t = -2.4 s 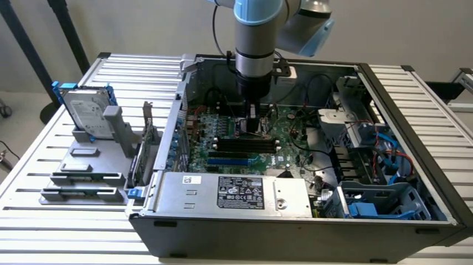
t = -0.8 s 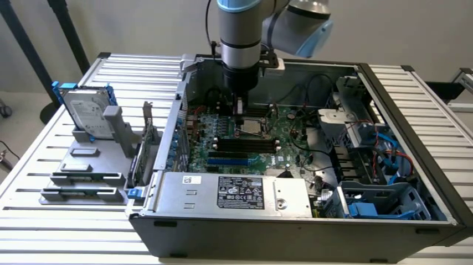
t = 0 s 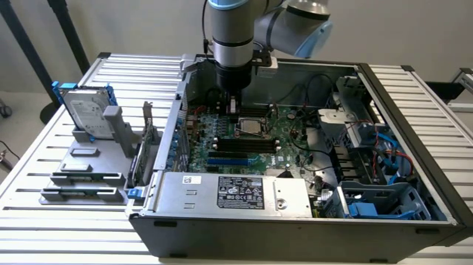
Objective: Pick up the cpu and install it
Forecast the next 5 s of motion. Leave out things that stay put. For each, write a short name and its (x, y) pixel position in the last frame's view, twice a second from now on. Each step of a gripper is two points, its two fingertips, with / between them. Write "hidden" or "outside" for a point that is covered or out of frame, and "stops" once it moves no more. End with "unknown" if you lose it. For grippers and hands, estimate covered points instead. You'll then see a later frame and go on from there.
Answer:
gripper: (234, 122)/(234, 122) (234, 122)/(234, 122) (234, 122)/(234, 122) (238, 121)/(238, 121) (248, 117)/(248, 117) (257, 110)/(257, 110) (268, 104)/(268, 104) (277, 102)/(277, 101) (287, 102)/(287, 102) (289, 105)/(289, 105) (288, 108)/(288, 107)

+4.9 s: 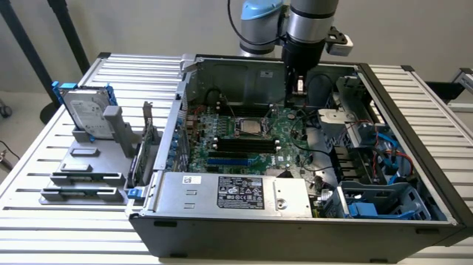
metal CPU socket load plate: (269, 121) (269, 121) (269, 121) (269, 120) (268, 120) (266, 119) (258, 122) (252, 126) stops
gripper: (288, 107)/(288, 107) (287, 110)/(287, 110) (286, 113)/(286, 113) (282, 114)/(282, 113) (278, 114)/(278, 114) (273, 114)/(273, 114) (267, 114)/(267, 114) (260, 114)/(260, 114) (253, 115)/(253, 115) (246, 116)/(246, 116) (241, 117)/(241, 117)

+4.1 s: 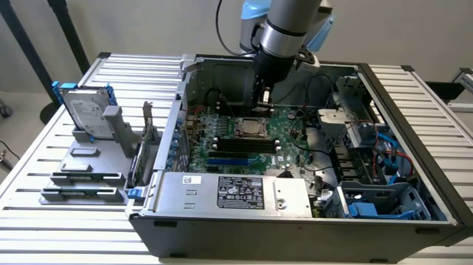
gripper: (252, 115)/(252, 115) (245, 116)/(245, 116) (240, 117)/(240, 117) (235, 118)/(235, 118) (233, 118)/(233, 118) (233, 118)/(233, 118) (233, 118)/(233, 118) (232, 118)/(232, 118) (225, 116)/(225, 115) (222, 114)/(222, 114) (222, 113)/(222, 113)

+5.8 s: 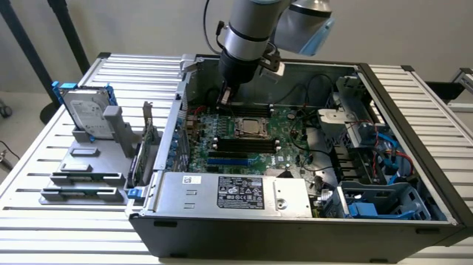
thin metal socket lever: (230, 107) (230, 107) (230, 107) (230, 107) (230, 107) (230, 107) (230, 107) (230, 108) (233, 108) (236, 108) (240, 109)
gripper: (223, 112)/(223, 112) (223, 110)/(223, 110) (223, 107)/(223, 107) (221, 104)/(221, 104) (219, 104)/(219, 103) (218, 103)/(218, 103) (218, 103)/(218, 102) (218, 101)/(218, 100) (219, 99)/(219, 99) stops

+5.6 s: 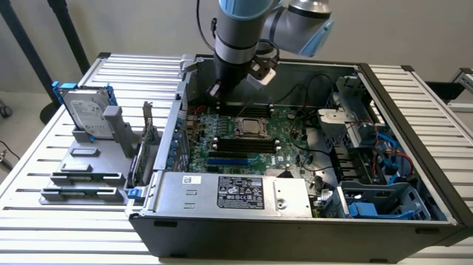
gripper: (225, 97)/(225, 97) (228, 99)/(229, 99) (231, 101)/(231, 101) (235, 103)/(235, 103) (237, 104)/(237, 104) (236, 107)/(236, 107) (236, 110)/(236, 109) (236, 112)/(236, 112) (236, 114)/(236, 114) stops

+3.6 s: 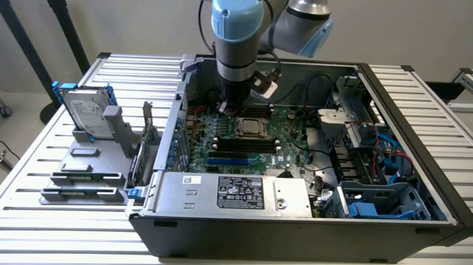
thin metal socket lever: (245, 110) (247, 111) (249, 113) (251, 115) (251, 115) stops

